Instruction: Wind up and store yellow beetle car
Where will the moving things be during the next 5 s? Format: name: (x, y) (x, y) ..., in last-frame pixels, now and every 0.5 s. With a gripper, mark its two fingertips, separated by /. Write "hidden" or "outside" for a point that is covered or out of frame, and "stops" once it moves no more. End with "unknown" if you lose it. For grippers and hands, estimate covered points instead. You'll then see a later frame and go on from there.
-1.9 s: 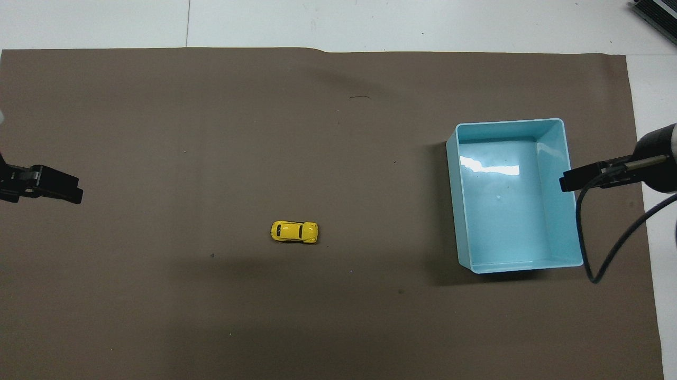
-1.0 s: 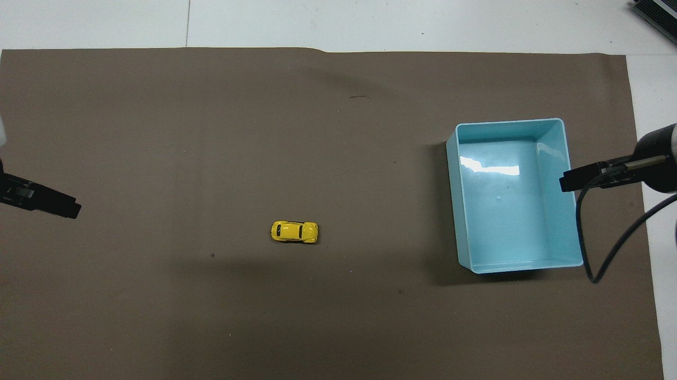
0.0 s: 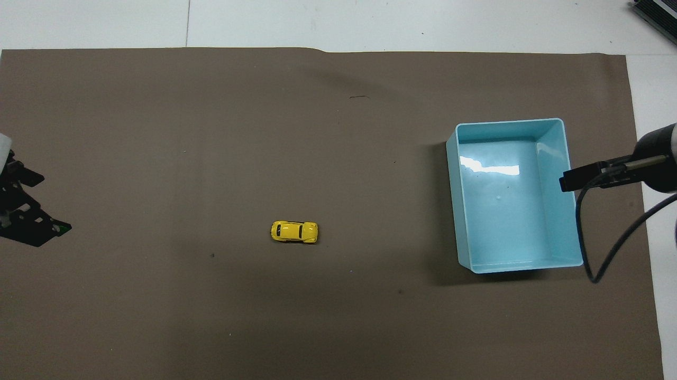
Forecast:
robot's left gripper: (61, 227)/(35, 183) (65, 231)/(40, 185) (97, 225)/(78, 175) (151, 219)/(139, 168) (188, 220)/(180, 172) (215, 220)/(212, 175) (256, 224)/(256, 184) (282, 240)/(281, 203) (292, 248)/(289, 212) (290, 247)/(288, 217) (300, 249)/(298, 224)

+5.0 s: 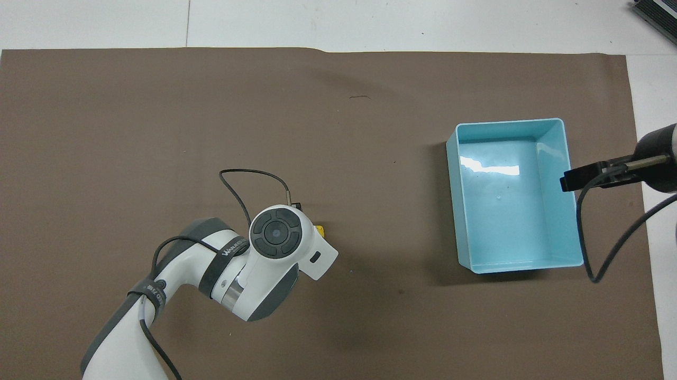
yellow beetle toy car: (301, 233) (301, 233) (289, 233) (260, 233) (241, 232) (232, 231) (306, 234) (397, 240) (431, 241) stops
robot's left gripper: (300, 248)/(298, 225) (300, 244)/(299, 227) (289, 244)/(288, 227) (256, 242)/(255, 225) (237, 240)/(238, 223) (223, 242)/(224, 218) (215, 228)/(209, 188) (190, 196)/(161, 164) (128, 170)/(81, 156) (104, 166)/(46, 163) (75, 169)/(16, 169)
robot's right gripper: (621, 176)/(566, 184) (621, 176)/(566, 184) (620, 175)/(566, 184) (618, 173)/(563, 181) (616, 172)/(561, 181) (616, 172)/(561, 181) (615, 172)/(560, 181) (611, 172)/(556, 181) (603, 164)/(551, 183) (545, 167)/(515, 211) (509, 171)/(503, 222)

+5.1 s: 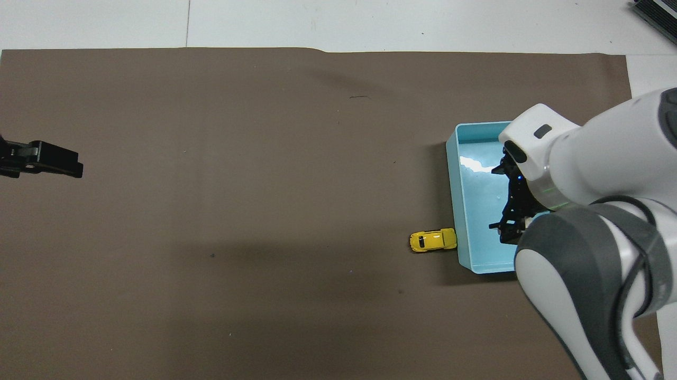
yellow beetle toy car: (434, 241) (434, 241) (434, 241) (434, 241) (434, 241) (428, 234) (422, 224) (426, 216) (455, 203) (502, 195) (514, 199)
robot's left gripper: (75, 170)/(16, 170) (78, 177)/(19, 178) (78, 190)/(20, 191) stops
robot's right gripper: (497, 174)/(495, 224) (450, 191)/(456, 236) (443, 203)/(450, 245) (438, 211)/(444, 250) (432, 214)/(438, 250) (424, 223)/(428, 241) (418, 213)/(422, 230) (422, 206)/(426, 224) (452, 191)/(455, 211) (503, 183)/(507, 203) (512, 189)/(516, 207)

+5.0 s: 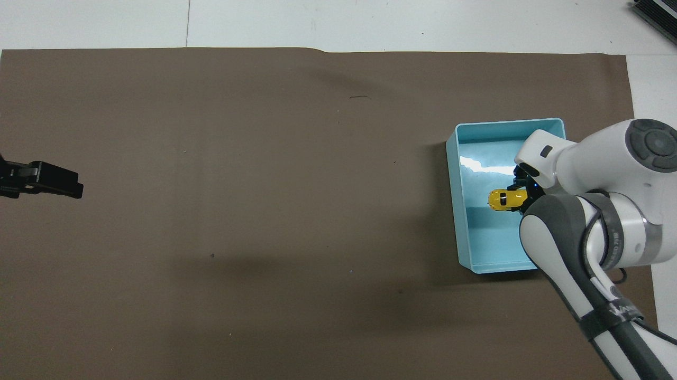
yellow beetle toy car: (514, 198) (508, 202) (501, 204) stops
robot's right gripper: (512, 189)/(516, 207) (505, 194)/(509, 211) (497, 195)/(501, 212) (497, 186)/(503, 219) (509, 162)/(516, 202) (527, 143)/(527, 187) (559, 130)/(544, 175) (616, 132)/(579, 165) (628, 153)/(574, 158) (632, 162)/(572, 163) (636, 153)/(574, 156)

